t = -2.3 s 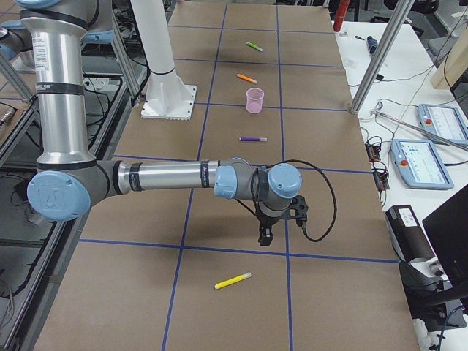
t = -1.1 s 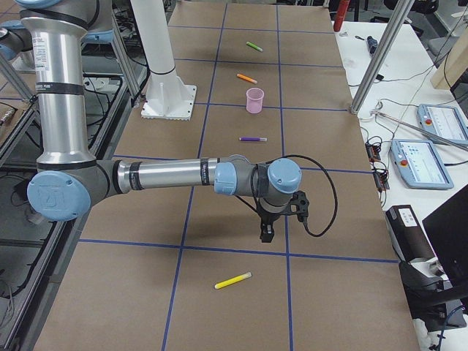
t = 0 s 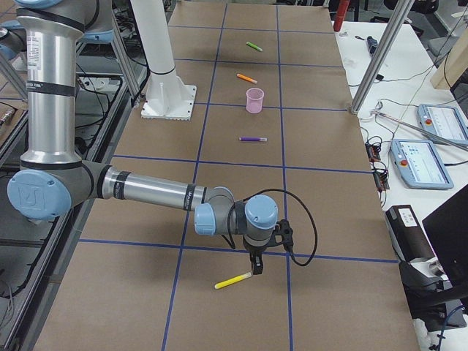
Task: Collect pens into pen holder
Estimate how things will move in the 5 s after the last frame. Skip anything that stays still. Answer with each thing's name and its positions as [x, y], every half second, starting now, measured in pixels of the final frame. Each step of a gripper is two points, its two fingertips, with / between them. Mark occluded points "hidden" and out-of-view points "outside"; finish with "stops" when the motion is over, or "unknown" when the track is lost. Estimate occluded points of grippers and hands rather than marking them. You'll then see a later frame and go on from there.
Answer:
yellow pen: [233, 281] [233, 281] [233, 281] [233, 281] [233, 281] [233, 281] [233, 281] [233, 281] [233, 281] [235, 277] [245, 260]
robot's right gripper: [251, 239]/[255, 265] [248, 259]/[253, 283] [245, 263]/[249, 285] [242, 264]/[246, 285] [236, 269]/[241, 291] [234, 269]/[239, 290] [233, 268]/[237, 288] [231, 273]/[234, 286] [231, 273]/[234, 286] [231, 275]/[233, 285] [237, 273]/[238, 277]

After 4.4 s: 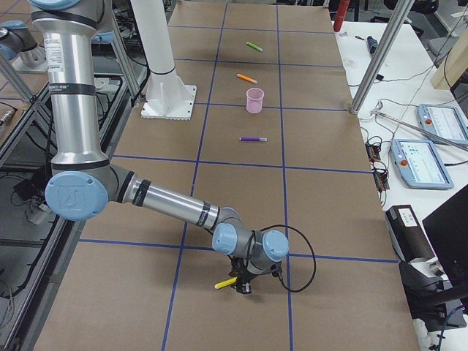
yellow pen: [233, 281] [243, 264] [253, 247] [262, 211] [269, 152] [270, 115] [265, 101] [260, 92] [257, 96] hidden hidden
robot's left gripper: outside outside outside outside outside/[260, 3] [266, 5]/[262, 8] [269, 6]/[265, 10] [270, 6]/[266, 10] [272, 6]/[268, 11] [278, 12]/[273, 18] [273, 26]/[265, 32]
robot's right gripper: [231, 275]/[233, 286] [234, 276]/[235, 280] [248, 252]/[249, 256] [272, 204]/[272, 208] [276, 147]/[276, 151] [268, 104]/[267, 107] [261, 91]/[260, 94] [263, 90]/[261, 92] [257, 92]/[256, 94] [257, 85]/[249, 97] [258, 96]/[250, 109]

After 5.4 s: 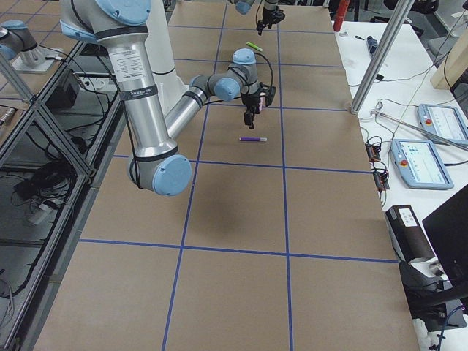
green pen: [254, 46] [254, 46] [254, 46] [254, 46] [254, 46] [255, 46] [260, 46] [264, 49] [270, 55] [272, 62] [265, 75]
robot's left gripper: [269, 29]/[260, 34] [265, 36]/[257, 42] [261, 40]/[252, 46] [259, 43]/[251, 48] [257, 44]/[252, 48] [256, 45]/[253, 47] [257, 46]/[255, 47] [266, 46]/[265, 47] [272, 52]/[270, 53] [273, 62]/[271, 63] [264, 75]/[262, 76]
robot's right gripper: [257, 114]/[251, 127] [262, 126]/[258, 141] [264, 133]/[260, 149] [264, 134]/[260, 150] [264, 135]/[260, 150] [264, 135]/[260, 151] [265, 135]/[261, 151] [268, 135]/[264, 151] [271, 139]/[267, 155] stops

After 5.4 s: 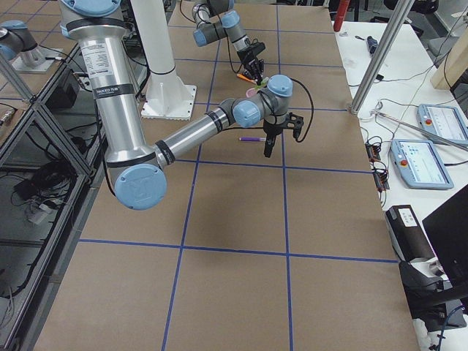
green pen: [260, 85] [258, 91] [256, 97] hidden hidden [255, 100] [255, 100] [255, 100] [255, 100] [255, 100] hidden
purple pen: [253, 139] [253, 139] [253, 139] [253, 139] [253, 139] [253, 139] [253, 139] [253, 139] [253, 139] [253, 139] [256, 126]
robot's left gripper: [262, 83]/[260, 85] [260, 87]/[258, 89] [262, 83]/[256, 89] [275, 62]/[266, 72] [274, 42]/[267, 50] [271, 39]/[264, 47] stops
robot's right gripper: [272, 140]/[268, 157] [272, 140]/[268, 157] [272, 138]/[268, 154] [261, 125]/[257, 141] [252, 121]/[249, 134] [252, 125]/[249, 139] [253, 130]/[251, 144] [256, 131]/[255, 144] [254, 135]/[253, 144] [253, 139]/[253, 143] [258, 128]/[257, 131]

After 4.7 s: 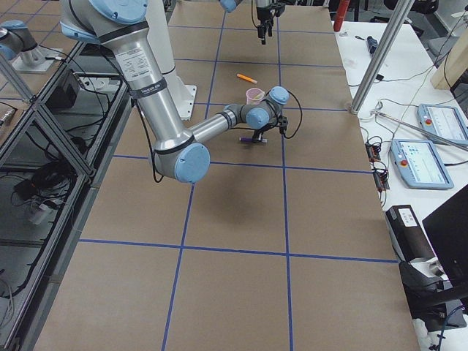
purple pen: [253, 140] [258, 120] [260, 107] [258, 99] [257, 92] [255, 95] [254, 99] hidden hidden hidden [254, 100]
robot's left gripper: [270, 37]/[264, 44] [270, 37]/[264, 44] [270, 37]/[263, 44] [270, 37]/[263, 45] [270, 37]/[263, 44] [270, 37]/[263, 44] [270, 37]/[263, 45] [269, 44]/[263, 52] [261, 56]/[254, 64] [261, 62]/[252, 69] [256, 67]/[247, 75]
robot's right gripper: [254, 139]/[254, 142] [260, 122]/[259, 125] [259, 102]/[258, 105] [260, 90]/[258, 92] [260, 89]/[258, 92] [258, 91]/[256, 93] [258, 84]/[251, 95] [261, 89]/[252, 103] [266, 124]/[260, 139] [267, 166]/[266, 186] [265, 181]/[265, 203]

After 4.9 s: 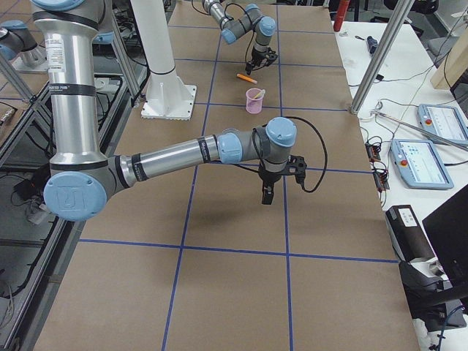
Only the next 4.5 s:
orange pen: [247, 78] [247, 78] [247, 78] [247, 78] [247, 78] [247, 78] [247, 78] [247, 78] [252, 74] [257, 70]
robot's left gripper: [257, 67]/[248, 74] [251, 73]/[244, 81] [251, 75]/[244, 81] [250, 76]/[245, 81] [250, 77]/[245, 81] [249, 77]/[245, 81] [249, 77]/[245, 81] [249, 77]/[246, 80] [249, 76]/[247, 77] [258, 69]/[256, 70]

